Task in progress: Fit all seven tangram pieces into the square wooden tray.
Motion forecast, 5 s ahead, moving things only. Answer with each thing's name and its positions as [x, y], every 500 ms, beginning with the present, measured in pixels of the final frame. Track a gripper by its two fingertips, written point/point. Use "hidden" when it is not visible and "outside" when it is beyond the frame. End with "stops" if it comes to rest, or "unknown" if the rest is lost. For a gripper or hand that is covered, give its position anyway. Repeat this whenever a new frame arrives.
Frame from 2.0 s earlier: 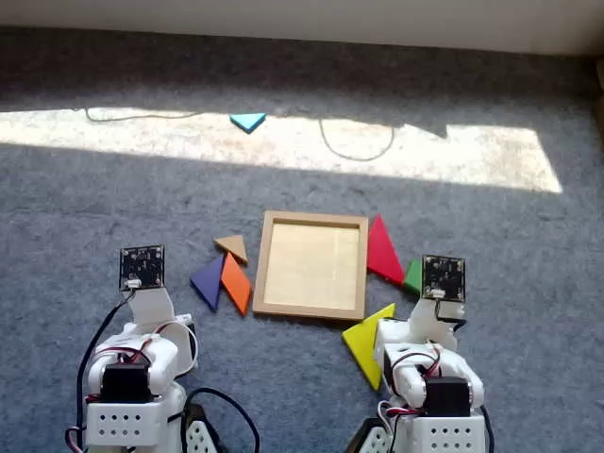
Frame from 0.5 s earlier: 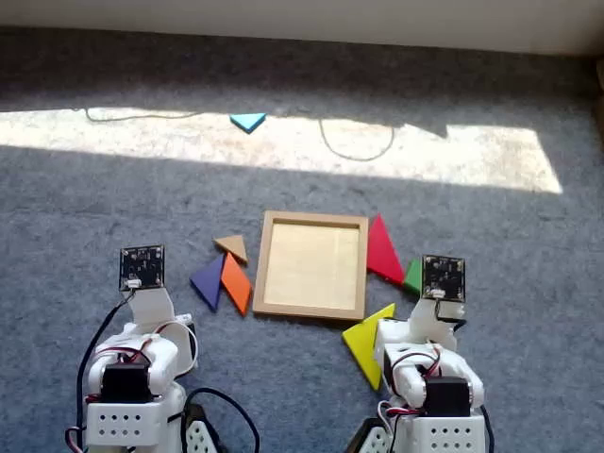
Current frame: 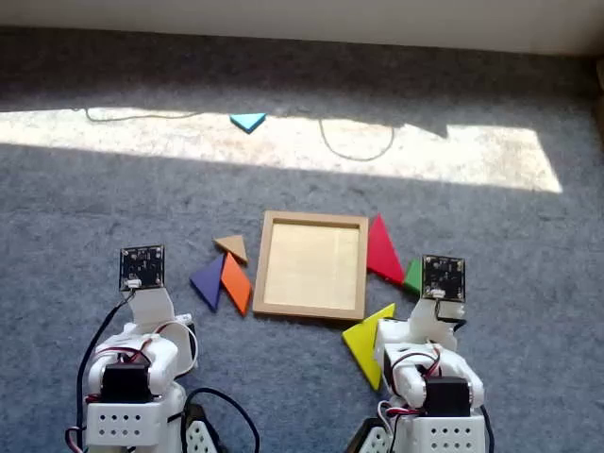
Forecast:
large yellow triangle: [370, 343] [370, 343] [370, 343] [370, 343] [370, 343] [370, 343] [372, 344] [375, 351] [376, 360] [378, 363] [379, 364]
right gripper: [406, 351]/[415, 352] [415, 330]/[425, 331] [401, 321]/[410, 322] [382, 316]/[393, 316] [352, 323]/[374, 327] [347, 329]/[386, 335] [348, 333]/[392, 338] [362, 334]/[406, 338] [375, 341]/[417, 341] [368, 355]/[410, 350] [362, 366]/[404, 356]

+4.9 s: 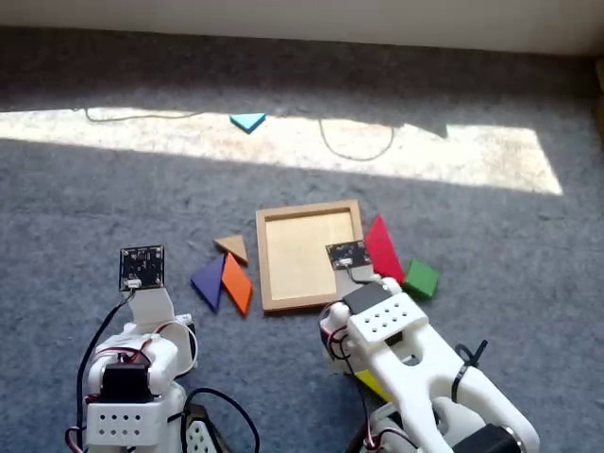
large yellow triangle: [379, 364] [379, 364] [379, 364] [379, 364] [380, 364] [386, 359] [407, 342] [402, 335] stops
right gripper: [362, 366]/[404, 357] [362, 364]/[404, 355] [362, 362]/[403, 354] [361, 361]/[403, 354] [362, 365]/[403, 357] [368, 359]/[409, 352] [386, 329]/[427, 327] [383, 298]/[425, 296] [381, 309]/[424, 309] [381, 324]/[423, 324] [383, 336]/[423, 336]

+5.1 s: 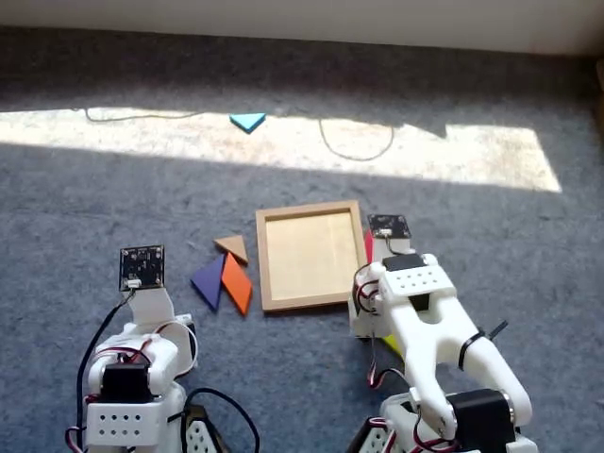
square wooden tray: [313, 256] [313, 256] [313, 256] [313, 256] [313, 256] [313, 256] [314, 257] [314, 257] [314, 257] [298, 260] [305, 261]
large yellow triangle: [404, 335] [403, 334] [403, 334] [407, 340] hidden hidden hidden [345, 255] [342, 251] [324, 260] [318, 262]
right gripper: [383, 336]/[423, 336] [382, 332]/[420, 332] [384, 332]/[416, 332] [384, 333]/[416, 330] [367, 314]/[399, 307] [335, 273]/[365, 263] [336, 260]/[364, 253] [338, 258]/[368, 249] [376, 253]/[405, 247] [356, 274]/[384, 265] [370, 262]/[402, 256]

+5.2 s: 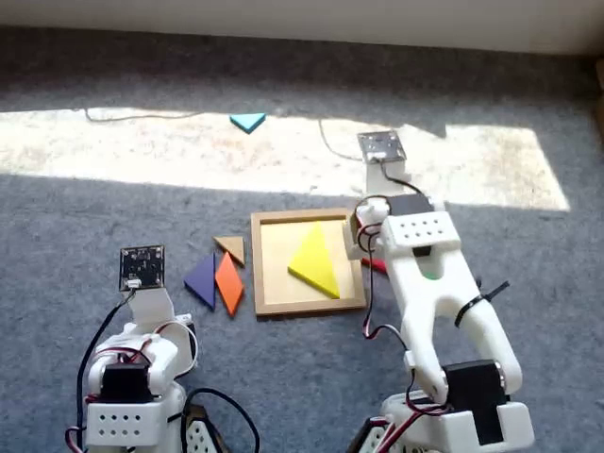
large red triangle: [382, 253] [389, 259] [395, 265] [400, 270] [399, 270] [397, 270] [411, 256] [420, 256] [419, 252] [416, 248] [411, 246]
green square: [426, 267] [429, 273] [432, 279] [436, 284] [438, 287] [439, 286] [447, 283] [449, 282] [450, 279] stops
right gripper: [376, 257]/[409, 252] [378, 259]/[412, 255] [380, 262]/[415, 259] [381, 265]/[418, 262] [381, 269]/[419, 267] [382, 270]/[420, 265] [390, 252]/[430, 247] [382, 245]/[424, 241] [386, 243]/[427, 242] [393, 243]/[430, 243] [394, 240]/[422, 240]

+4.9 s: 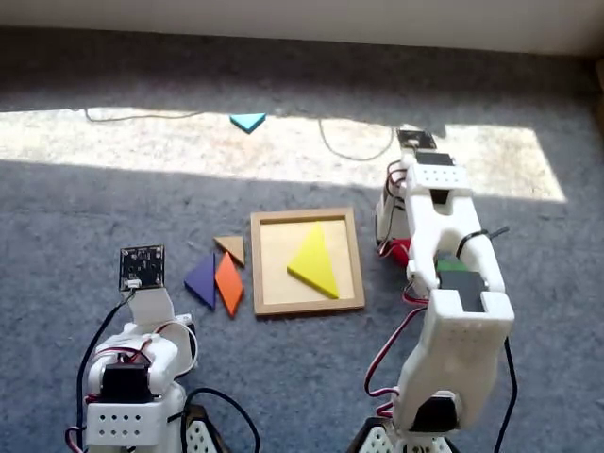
large yellow triangle: [315, 263] [315, 263] [315, 263] [315, 263] [322, 262] [333, 260] [340, 258] stops
large red triangle: [413, 248] [400, 237] [351, 226] hidden hidden hidden hidden [313, 229] stops
right gripper: [396, 243]/[425, 243] [386, 232]/[413, 226] [336, 235]/[358, 218] [300, 244]/[306, 218] [301, 246]/[301, 219] [314, 243]/[314, 217] [318, 249]/[318, 217] [317, 243]/[320, 208] [378, 253]/[406, 238] [435, 283]/[472, 290] [434, 290]/[471, 299]

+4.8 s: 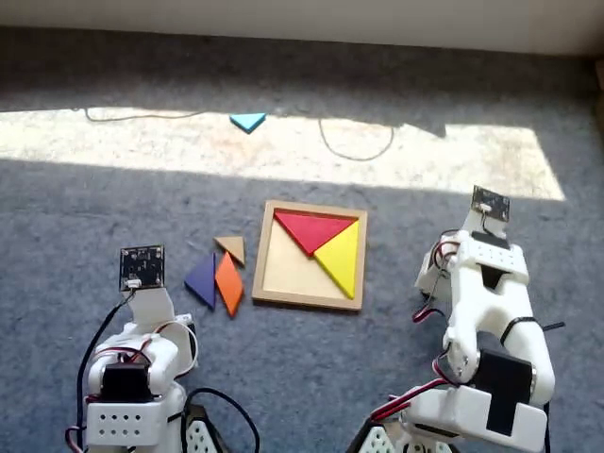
right gripper: [436, 293]/[473, 302] [432, 286]/[469, 296] [428, 281]/[465, 290] [426, 278]/[463, 285] [418, 267]/[456, 275] [421, 258]/[455, 267] [429, 254]/[461, 262] [404, 255]/[436, 255] [325, 261]/[353, 244] [306, 284]/[329, 263] [306, 282]/[330, 261]

